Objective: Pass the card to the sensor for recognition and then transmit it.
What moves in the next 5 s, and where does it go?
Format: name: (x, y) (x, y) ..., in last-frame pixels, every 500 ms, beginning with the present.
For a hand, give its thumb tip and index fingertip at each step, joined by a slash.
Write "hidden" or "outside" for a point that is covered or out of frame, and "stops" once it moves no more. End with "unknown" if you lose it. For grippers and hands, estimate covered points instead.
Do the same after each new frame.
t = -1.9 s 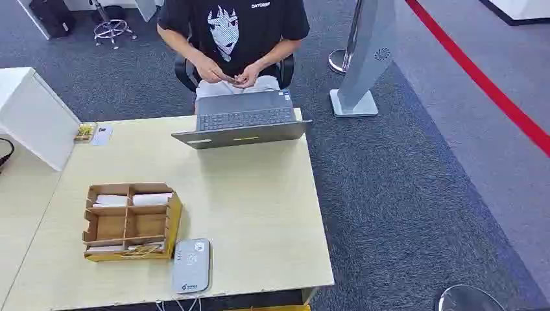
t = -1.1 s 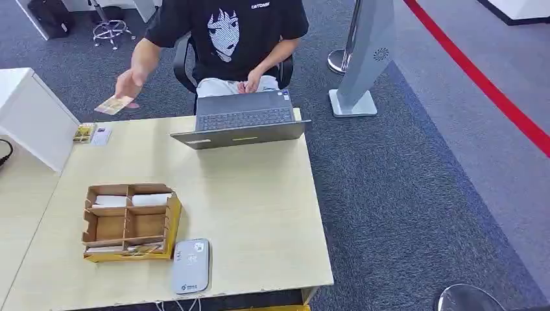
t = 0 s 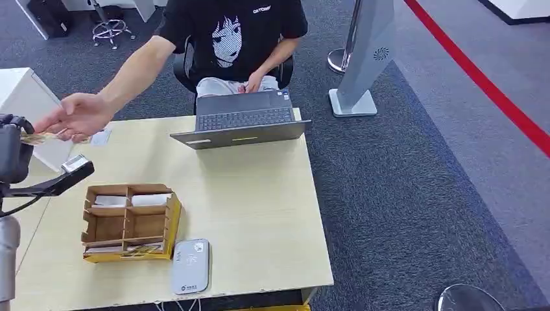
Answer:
yellow patterned card: (39, 137) (52, 148) (107, 221) (145, 244) (181, 254) (194, 257) (191, 261) (189, 265) (186, 262) (183, 260) (150, 236)
robot hand: (24, 142)/(31, 130) (41, 149)/(48, 133) (95, 225)/(105, 207) (135, 247)/(144, 230) (172, 259)/(181, 241) (185, 262)/(194, 246) (182, 265)/(191, 250) (180, 268)/(189, 254) (177, 265)/(186, 251) (174, 263)/(184, 247) (142, 238)/(150, 224)
human hand on the left: (35, 128)/(42, 137) (66, 125)/(63, 140) (128, 139)/(130, 145) (127, 137)/(130, 143) (127, 136)/(130, 142) (126, 136)/(130, 142) (126, 136)/(130, 142) (126, 136)/(130, 142) (126, 135)/(130, 142) (126, 135)/(130, 142) (121, 150)/(121, 162)

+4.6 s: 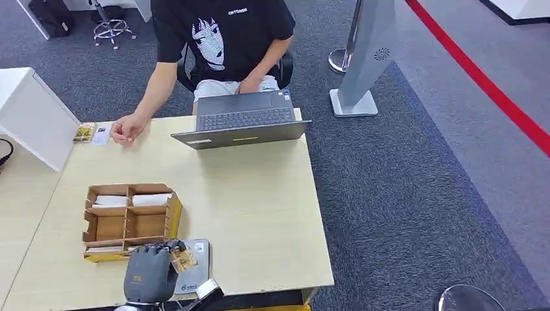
yellow patterned card: (182, 259) (142, 231) (102, 202) (96, 178) (90, 155) (83, 131) hidden hidden hidden hidden (84, 131)
yellow patterned card: (144, 249) (144, 249) (144, 249) (144, 249) (144, 249) (144, 249) (144, 249) (144, 249) (143, 249) (142, 248) (135, 241)
robot hand: (174, 262)/(183, 247) (134, 232)/(142, 218) (94, 203)/(101, 189) (115, 223)/(119, 197) (137, 243)/(137, 205) (158, 263)/(155, 213) (150, 265)/(144, 216) (142, 267)/(133, 218) (139, 263)/(134, 228) (137, 259)/(134, 239) (130, 249)/(128, 239)
human hand on the left: (126, 135)/(130, 142) (119, 154)/(119, 167) (113, 173)/(108, 192) (107, 158)/(98, 173) (101, 144)/(88, 154) (95, 130)/(78, 135) (90, 135)/(76, 140) (86, 140)/(75, 144) (97, 132)/(89, 136) (109, 124)/(104, 127) (114, 125)/(112, 131)

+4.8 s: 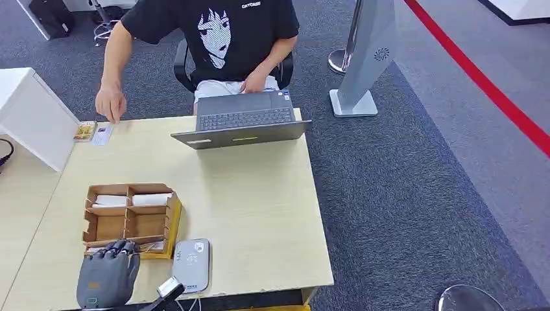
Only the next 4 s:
yellow patterned card: (141, 248) (127, 230) (113, 211) (101, 195) (92, 184) (86, 158) (84, 130) stops
white card: (101, 136) (101, 136) (101, 136) (101, 136) (101, 136) (101, 136) (101, 136) (111, 129) (151, 101)
robot hand: (136, 256)/(134, 245) (120, 238)/(120, 230) (104, 220)/(105, 214) (90, 205)/(92, 200) (82, 202)/(80, 188) (67, 208)/(49, 189) (50, 216)/(19, 206) outside outside
human hand on the left: (116, 119)/(113, 122) (110, 132)/(112, 145) (104, 145)/(112, 167) (99, 162)/(110, 185) (95, 176)/(102, 179) (91, 147)/(92, 150) (92, 122)/(85, 124) (109, 123)/(102, 124) (141, 97)/(139, 102)

